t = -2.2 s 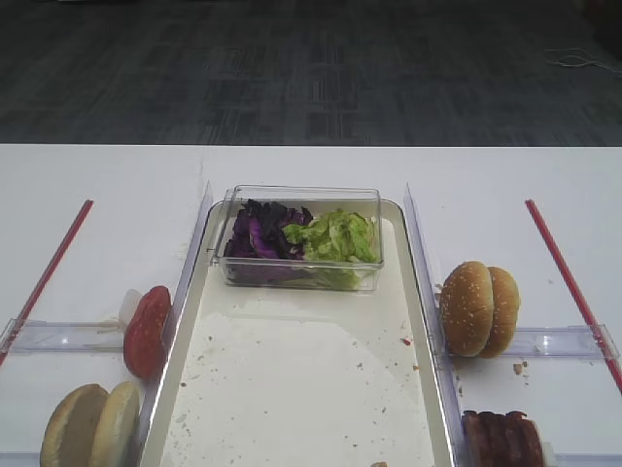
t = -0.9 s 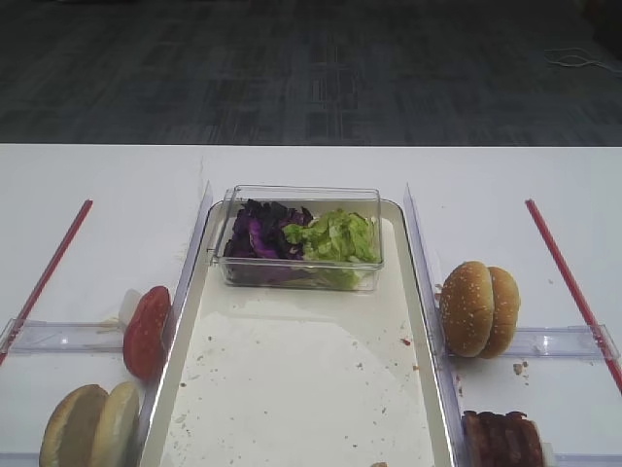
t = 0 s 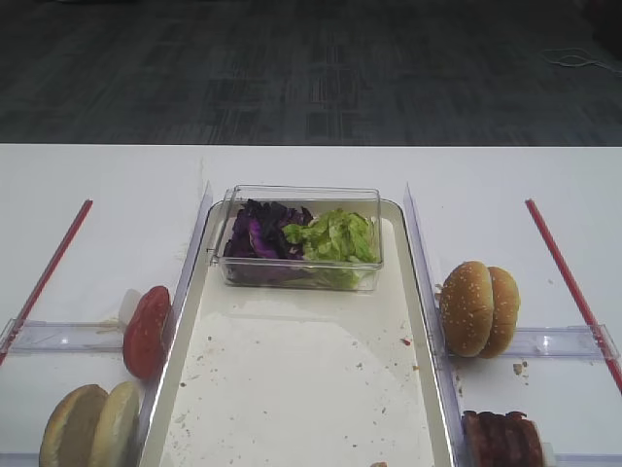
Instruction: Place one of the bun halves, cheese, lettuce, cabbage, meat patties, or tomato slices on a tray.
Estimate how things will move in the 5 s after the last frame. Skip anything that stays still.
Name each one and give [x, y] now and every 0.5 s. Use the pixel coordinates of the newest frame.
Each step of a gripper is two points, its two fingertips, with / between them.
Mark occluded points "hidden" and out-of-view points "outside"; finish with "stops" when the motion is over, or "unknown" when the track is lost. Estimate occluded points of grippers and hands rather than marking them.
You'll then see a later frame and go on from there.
plain bun half: [116, 430] [116, 430] [116, 430] [116, 430] [116, 430] [116, 430] [111, 431] [107, 432] [117, 412] [132, 369] [115, 351]
robot's left gripper: outside outside/[36, 411] [45, 398]/[122, 406] [86, 402]/[160, 412] [93, 433]/[168, 442] [95, 434]/[149, 443] [100, 436]/[126, 441] [103, 435]/[118, 438] [122, 397]/[136, 399] [123, 349]/[137, 352] [105, 332]/[119, 334]

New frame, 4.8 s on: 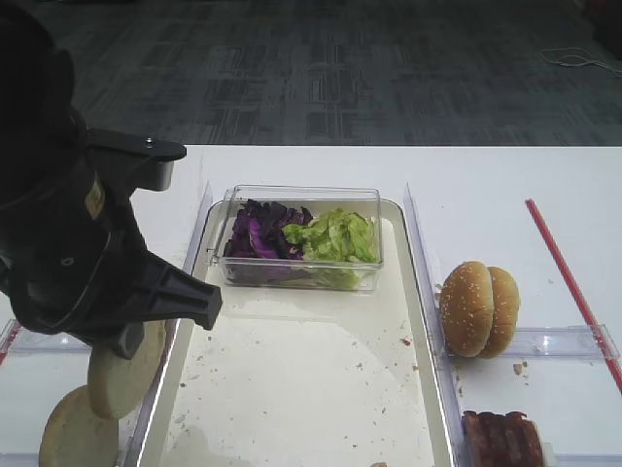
plain bun half: [126, 362] [106, 333] [100, 308] [263, 272] [308, 251] [308, 289] [308, 326] [306, 341] [303, 340] [301, 375] [301, 383]
robot's left gripper: [117, 342]/[130, 345] [75, 313]/[87, 315] [87, 295]/[99, 297] [252, 262]/[262, 259] [294, 245]/[303, 242] [295, 297]/[303, 294] [286, 338]/[294, 336] [297, 333]/[305, 331] [292, 330]/[300, 327] [263, 345]/[298, 337] [251, 349]/[311, 335]

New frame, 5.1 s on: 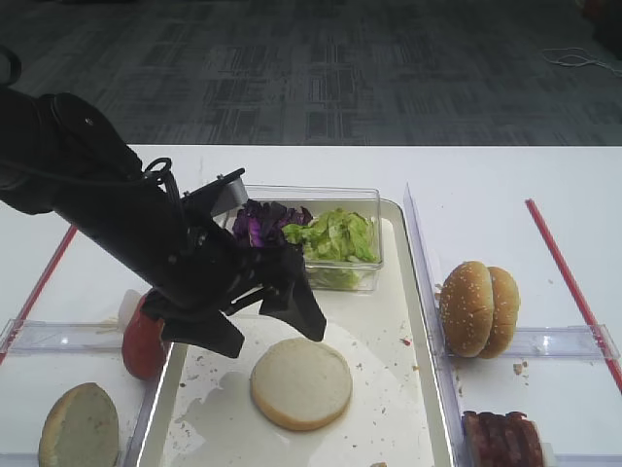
robot's left gripper: [252, 348]/[313, 333] [266, 279]/[328, 261] [260, 233]/[325, 211] [151, 264]/[221, 270] [44, 275]/[121, 297] outside/[20, 263] outside outside outside outside outside

